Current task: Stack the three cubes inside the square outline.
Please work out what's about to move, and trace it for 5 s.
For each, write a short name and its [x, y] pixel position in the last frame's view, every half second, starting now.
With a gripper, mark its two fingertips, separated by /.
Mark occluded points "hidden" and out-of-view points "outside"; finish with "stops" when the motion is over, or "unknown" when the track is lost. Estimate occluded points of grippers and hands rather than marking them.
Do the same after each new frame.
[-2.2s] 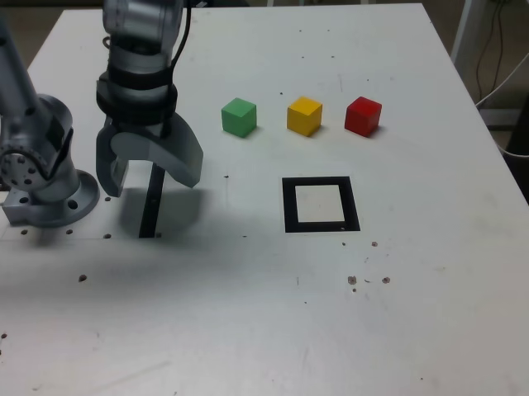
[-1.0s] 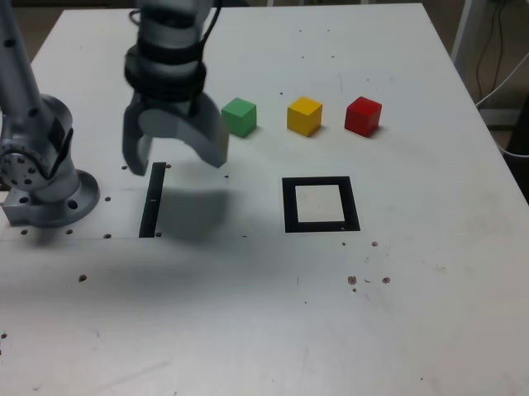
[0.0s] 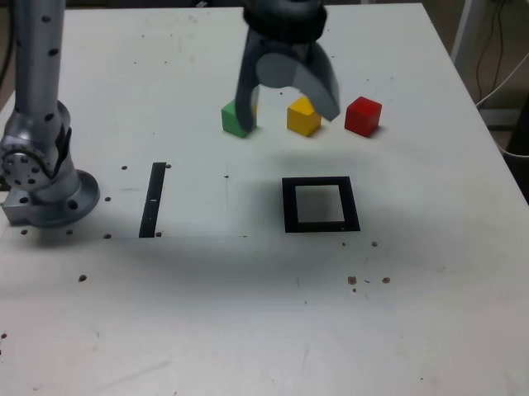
red cube: [363, 116] [363, 116] [363, 116] [363, 116] [363, 116] [363, 116] [363, 116] [363, 116] [363, 116] [361, 112] [359, 105]
gripper: [325, 138]/[252, 121] [361, 107]/[291, 93] [382, 96]/[317, 83] [399, 96]/[335, 83] [398, 111]/[336, 95] [401, 119]/[341, 96] [405, 120]/[348, 94] [402, 134]/[348, 106] [385, 137]/[347, 116] [373, 133]/[351, 120] [372, 134]/[350, 121]

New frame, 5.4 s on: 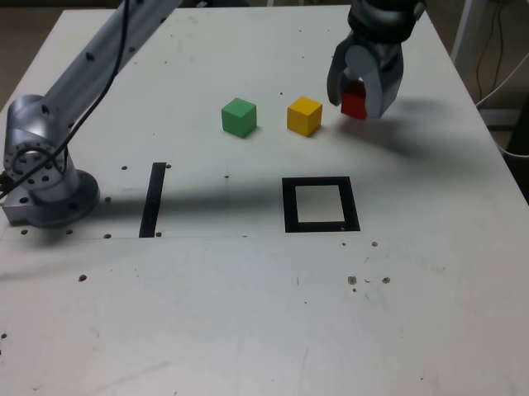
red cube: [357, 101] [349, 84] [319, 92] [317, 132] [315, 172] [316, 193] [319, 201] stops
gripper: [374, 120]/[352, 107] [369, 102]/[345, 90] [340, 110]/[312, 100] [334, 151]/[303, 143] [331, 187]/[300, 180] [332, 212]/[302, 206] [368, 221]/[304, 209] [366, 218]/[298, 205] [354, 172]/[283, 163] [348, 126]/[280, 117] [349, 95]/[286, 83]

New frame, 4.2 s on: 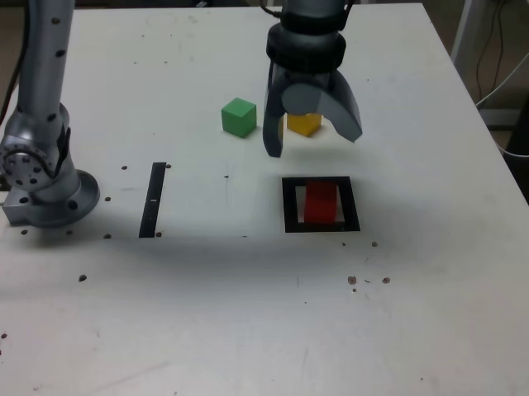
yellow cube: [304, 116] [304, 116] [304, 116] [304, 116] [304, 116] [304, 116] [304, 116] [304, 116] [301, 116] [296, 102] [289, 101]
gripper: [352, 157]/[281, 148] [346, 110]/[280, 101] [347, 90]/[286, 76] [342, 99]/[284, 77] [339, 108]/[286, 83] [337, 125]/[286, 101] [335, 138]/[289, 114] [315, 132]/[293, 120] [316, 132]/[293, 121] [312, 120]/[290, 108] [309, 119]/[283, 108]

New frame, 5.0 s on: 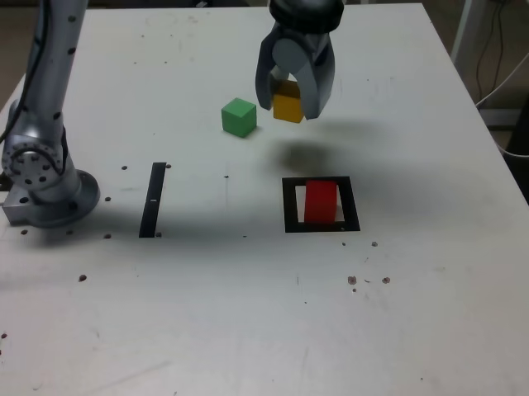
yellow cube: [289, 101] [302, 121] [313, 145] [313, 174] [320, 183] [320, 179] [324, 181] stops
gripper: [309, 119]/[283, 108] [321, 138]/[291, 130] [331, 161]/[299, 154] [330, 190]/[298, 182] [335, 199]/[304, 192] [343, 196]/[305, 188] [374, 204]/[304, 189] [358, 166]/[285, 152] [321, 125]/[251, 112] [287, 100]/[223, 87] [281, 94]/[220, 78]

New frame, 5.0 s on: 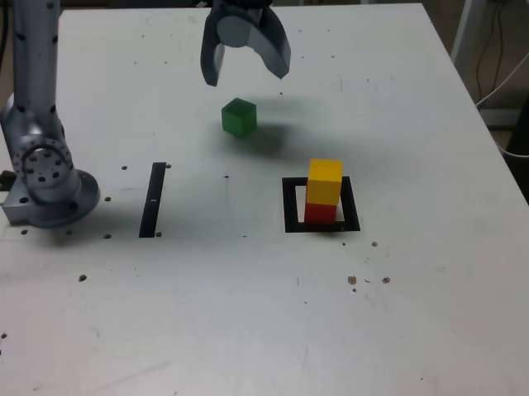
green cube: [239, 117] [239, 117] [239, 117] [239, 117] [239, 117] [239, 117] [238, 114] [236, 105] [245, 95] [263, 92] [289, 111]
gripper: [281, 94]/[220, 78] [283, 104]/[227, 81] [282, 103]/[229, 77] [277, 120]/[226, 94] [272, 134]/[223, 111] [252, 129]/[229, 118] [253, 130]/[230, 120] [252, 127]/[229, 117] [266, 108]/[240, 96] [282, 106]/[253, 96] [302, 126]/[271, 120]

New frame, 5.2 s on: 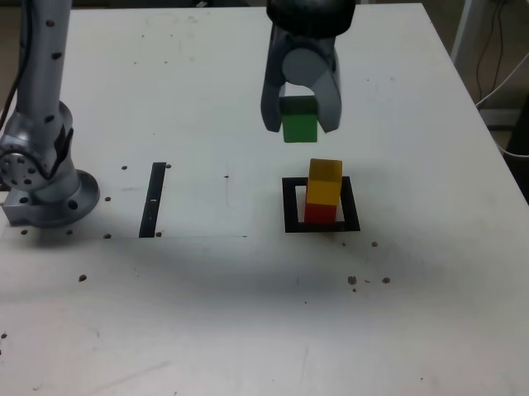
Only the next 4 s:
green cube: [299, 119] [311, 134] [322, 148] [326, 155] [330, 159] stops
gripper: [317, 131]/[285, 125] [331, 150]/[298, 144] [341, 160]/[308, 153] [366, 170]/[309, 157] [370, 175]/[302, 157] [365, 137]/[291, 123] [295, 113]/[220, 100] [242, 141]/[168, 128] [203, 175]/[131, 161]

